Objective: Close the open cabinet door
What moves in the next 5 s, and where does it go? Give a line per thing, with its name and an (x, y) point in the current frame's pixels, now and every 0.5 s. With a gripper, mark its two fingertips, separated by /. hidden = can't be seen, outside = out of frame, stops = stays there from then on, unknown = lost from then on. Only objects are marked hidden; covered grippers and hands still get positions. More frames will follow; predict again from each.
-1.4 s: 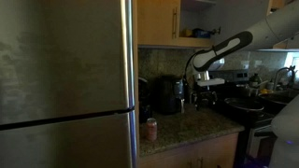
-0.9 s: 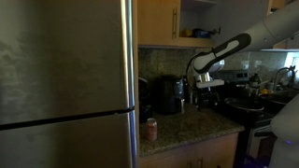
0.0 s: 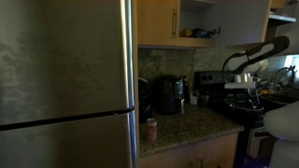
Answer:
gripper: (252, 112)/(234, 110) (252, 111)/(235, 109) (276, 109)/(260, 105) (283, 106)/(266, 101) (251, 105)/(244, 98) (248, 106)/(242, 100) (254, 106)/(251, 99) (258, 99)/(259, 94) (261, 84)/(264, 78) (266, 69)/(270, 62) (270, 45)/(277, 37)

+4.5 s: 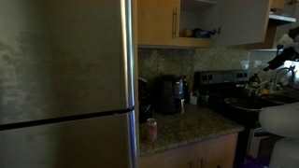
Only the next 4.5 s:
wooden cabinet door: (242, 21) (242, 21) (242, 21) (236, 21) (229, 21) (223, 21) (219, 22) (212, 22) (205, 23) (202, 23)
gripper: (266, 70)/(270, 64) (270, 46)/(277, 38) (276, 36)/(286, 28) (274, 20)/(286, 14) (243, 23)/(250, 20) (221, 30)/(221, 28) (219, 31)/(218, 29) (207, 29)/(209, 29) (190, 24)/(194, 23) (191, 32)/(196, 29)

